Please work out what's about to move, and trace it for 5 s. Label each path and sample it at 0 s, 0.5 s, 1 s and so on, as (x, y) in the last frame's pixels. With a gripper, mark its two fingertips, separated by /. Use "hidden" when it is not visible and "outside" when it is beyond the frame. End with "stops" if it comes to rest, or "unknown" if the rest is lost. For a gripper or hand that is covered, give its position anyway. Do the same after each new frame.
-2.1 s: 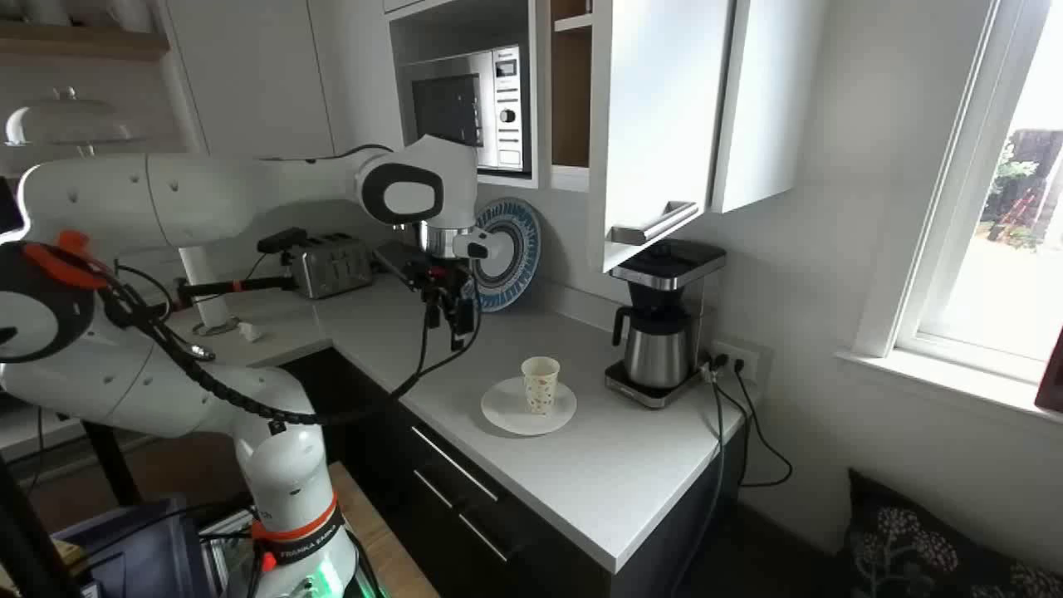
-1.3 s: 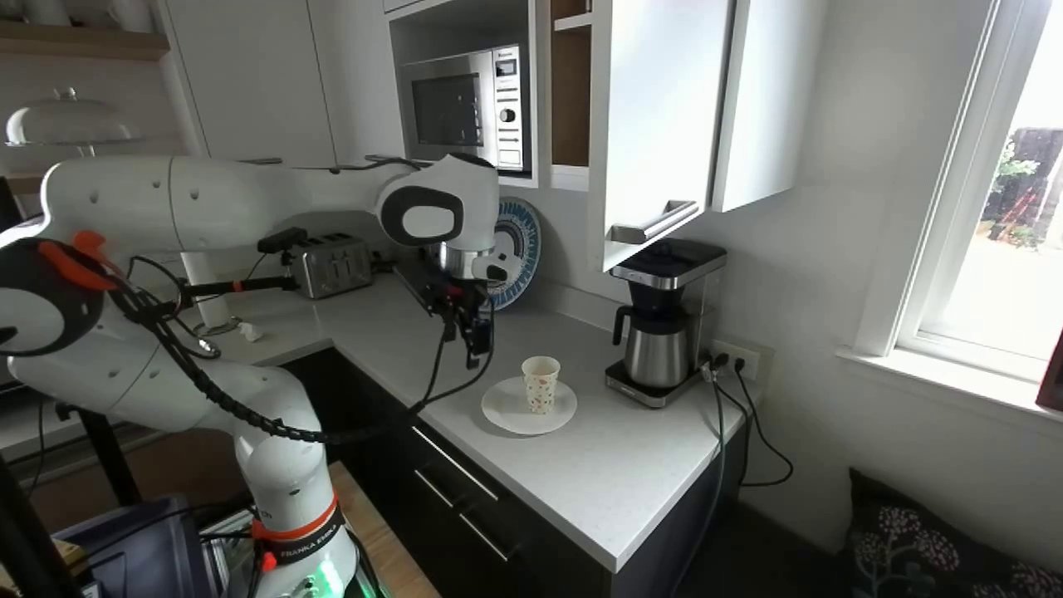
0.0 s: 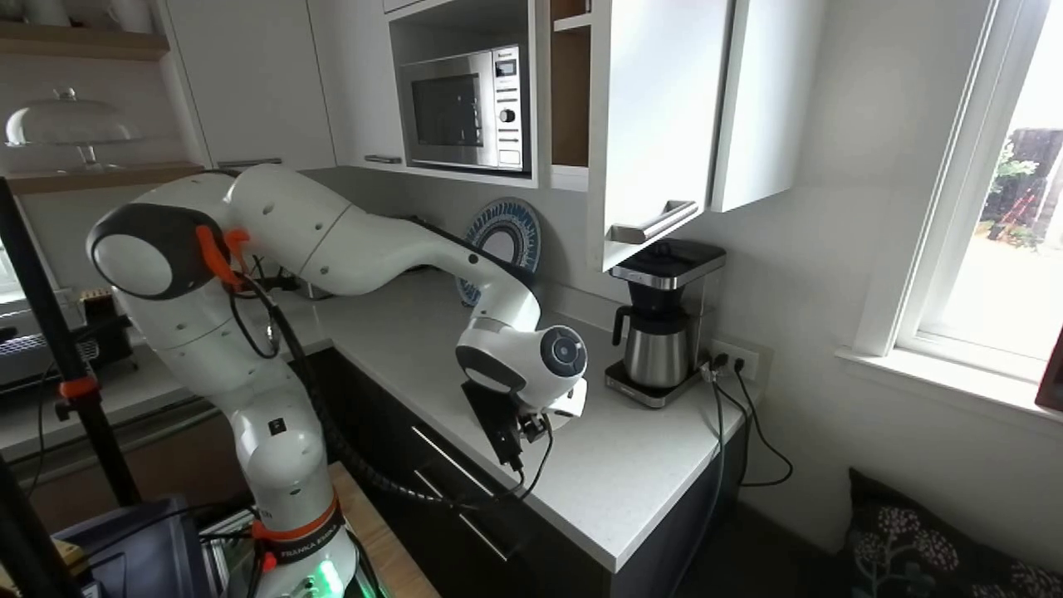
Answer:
gripper: (521, 431)/(500, 393) (525, 435)/(506, 396) (540, 434)/(523, 395) (556, 442)/(541, 403) (563, 441)/(548, 403) (564, 436)/(549, 399) (564, 432)/(548, 396) (562, 431)/(545, 396) (562, 432)/(545, 397) (562, 434)/(544, 399) (560, 434)/(547, 412)

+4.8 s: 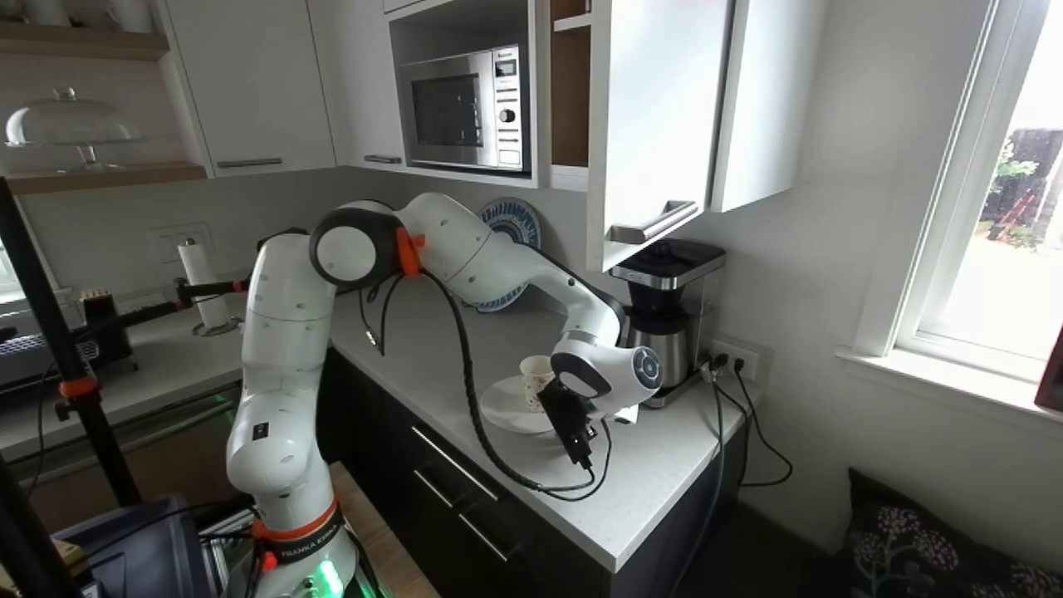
gripper: (561, 434)/(545, 406) (560, 434)/(544, 406) (559, 436)/(540, 406) (558, 436)/(543, 413) (557, 435)/(541, 413) (548, 430)/(542, 423) stops

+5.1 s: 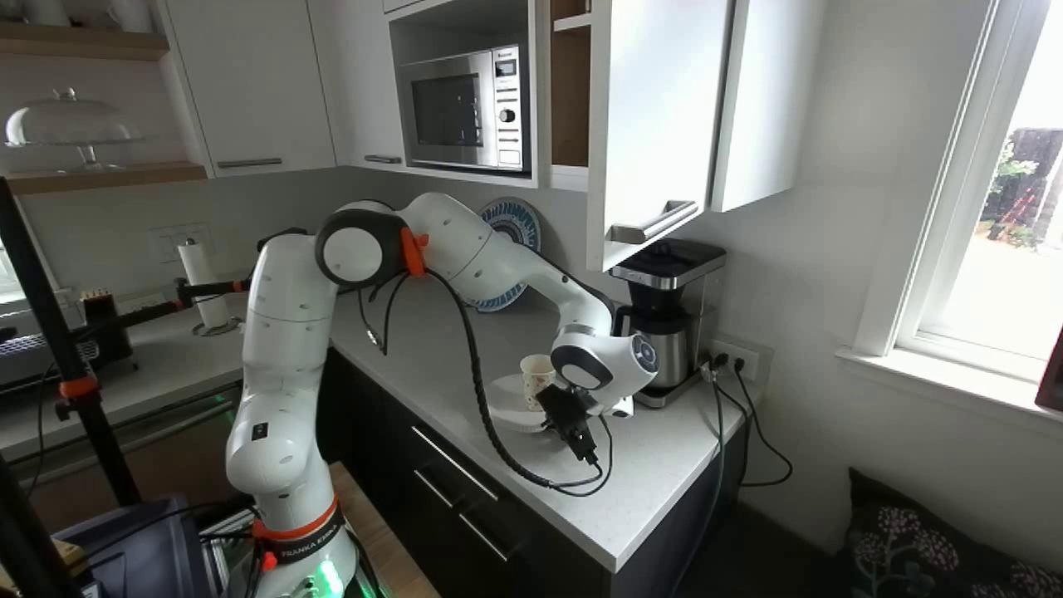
patterned paper cup: (538, 382) (539, 383) (538, 379) (536, 375) (534, 373) (531, 371) (530, 369) (531, 366) (531, 364) (530, 359) (528, 353)
white plate: (528, 400) (530, 402) (530, 399) (529, 393) (528, 392) (526, 390) (525, 388) (526, 386) (526, 383) (525, 379) (522, 374)
gripper: (546, 429)/(544, 427) (548, 427)/(547, 424) (550, 421)/(549, 419) (545, 414)/(543, 411) (540, 412)/(539, 409) (539, 411)/(538, 409) (539, 410)/(538, 407) (536, 406)/(535, 404) stops

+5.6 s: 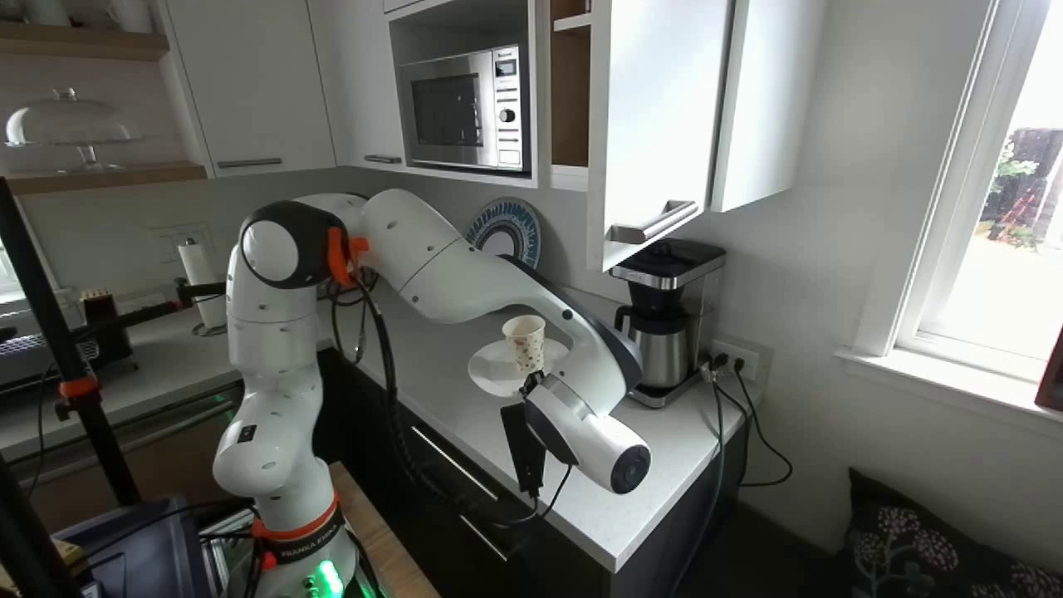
patterned paper cup: (525, 346) (527, 344) (527, 341) (527, 341) hidden hidden (536, 306) (533, 294) (530, 282) (530, 281) (530, 272)
white plate: (518, 367) (520, 365) (520, 362) (520, 362) (521, 354) (526, 340) (529, 326) (527, 314) (525, 302) stops
gripper: (522, 395)/(522, 392) (520, 391)/(519, 389) (517, 386)/(516, 384) (517, 387)/(516, 384) (516, 380)/(515, 377) (517, 367)/(517, 364) (517, 354)/(517, 351) (513, 341)/(513, 338) (508, 330)/(507, 327) stops

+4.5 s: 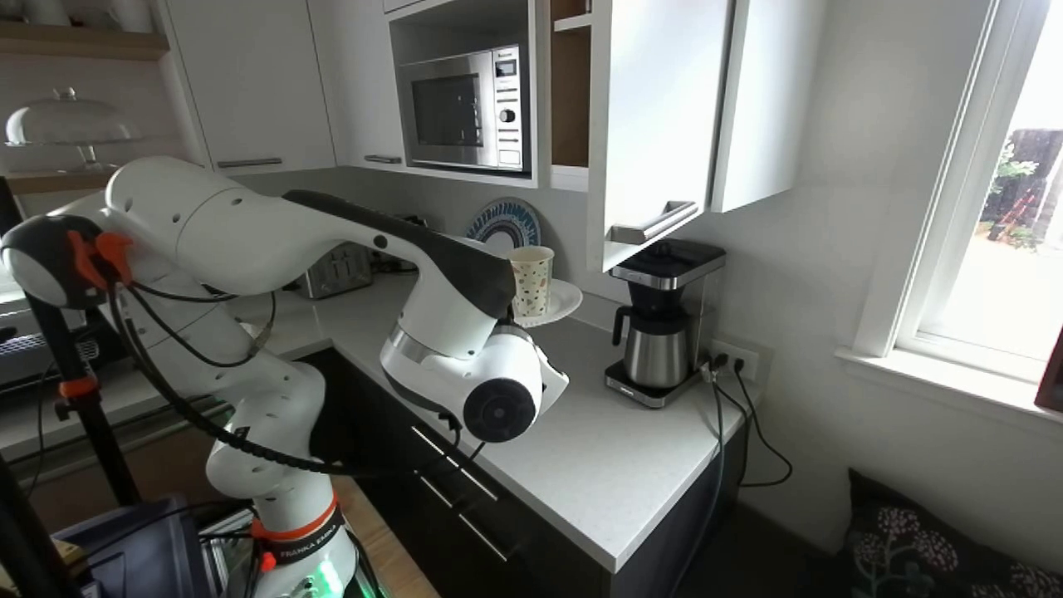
patterned paper cup: (530, 281) (530, 271) (530, 248) (527, 235) (528, 226) (528, 221) (529, 214) (533, 199) (535, 186) (537, 176) (538, 169)
white plate: (525, 301) (526, 292) (525, 267) (520, 255) (520, 246) (520, 243) (522, 236) (527, 222) (528, 210) (531, 200) (531, 194)
gripper: (508, 330)/(507, 327) (509, 321)/(509, 317) (506, 300)/(506, 296) (501, 285)/(501, 281) (502, 273)/(501, 269) (502, 269)/(502, 265) (503, 263)/(503, 259) (507, 248)/(506, 244) (508, 236)/(507, 232) (511, 225)/(511, 222) (512, 217)/(511, 213)

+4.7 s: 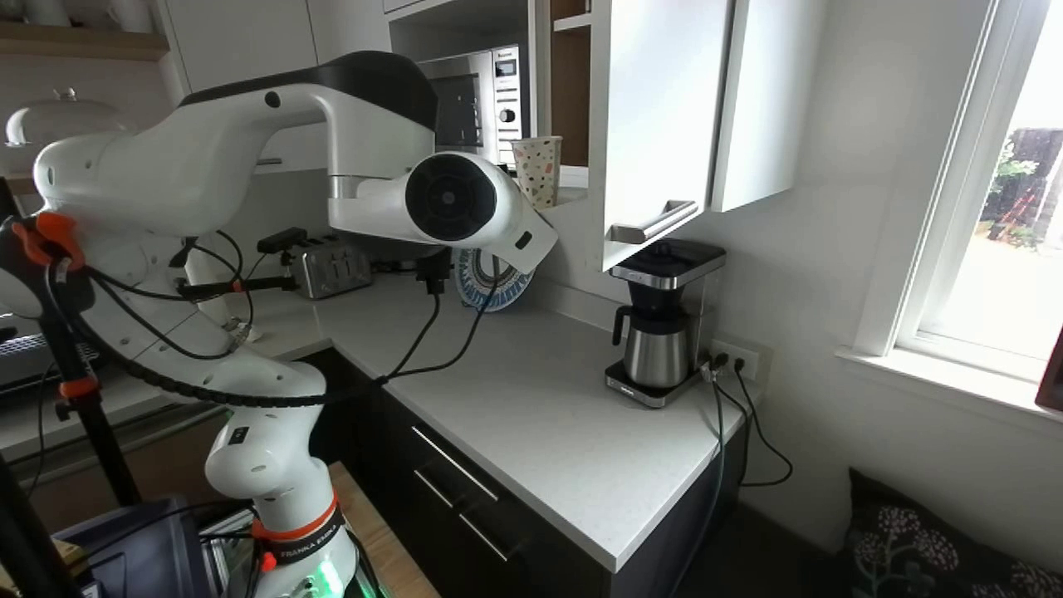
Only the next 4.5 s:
patterned paper cup: (538, 171) (538, 168) (539, 157) (543, 146) (552, 135) (563, 127) (572, 124) (581, 123) (588, 125) (595, 126)
white plate: (531, 196) (531, 193) (533, 183) (538, 173) (547, 165) (558, 158) (567, 156) (574, 155) hidden hidden
gripper: (511, 220)/(511, 216) (512, 217)/(511, 213) (513, 208)/(513, 204) (515, 197)/(515, 194) (526, 187)/(525, 183) (539, 180)/(538, 176) (549, 175)/(549, 171) (560, 171)/(560, 167) (568, 172)/(567, 169) (572, 172)/(572, 168)

